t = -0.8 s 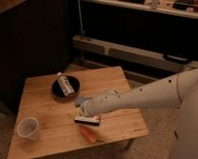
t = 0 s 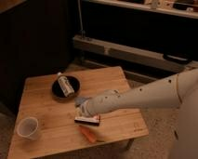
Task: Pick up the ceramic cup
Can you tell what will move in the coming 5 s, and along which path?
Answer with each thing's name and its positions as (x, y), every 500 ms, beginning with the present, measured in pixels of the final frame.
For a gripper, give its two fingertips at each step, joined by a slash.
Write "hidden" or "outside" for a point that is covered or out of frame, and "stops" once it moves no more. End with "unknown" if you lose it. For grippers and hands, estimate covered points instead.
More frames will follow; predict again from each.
robot's right gripper: (75, 113)/(78, 112) (75, 113)/(78, 112) (75, 113)/(78, 112) (75, 113)/(78, 112) (75, 111)/(77, 110) (66, 101)/(69, 101) (62, 104)/(64, 103) (45, 111)/(58, 105) (32, 118)/(54, 105) (26, 121)/(48, 107) (24, 123)/(46, 109)

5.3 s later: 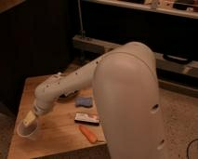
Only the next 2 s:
translucent white cup: (28, 129) (28, 129) (30, 128) (34, 123) (39, 117)
robot's right gripper: (24, 124)/(46, 110) (26, 125)/(43, 114) (31, 124)/(39, 119) (37, 119)/(39, 118) (49, 110)/(50, 110)

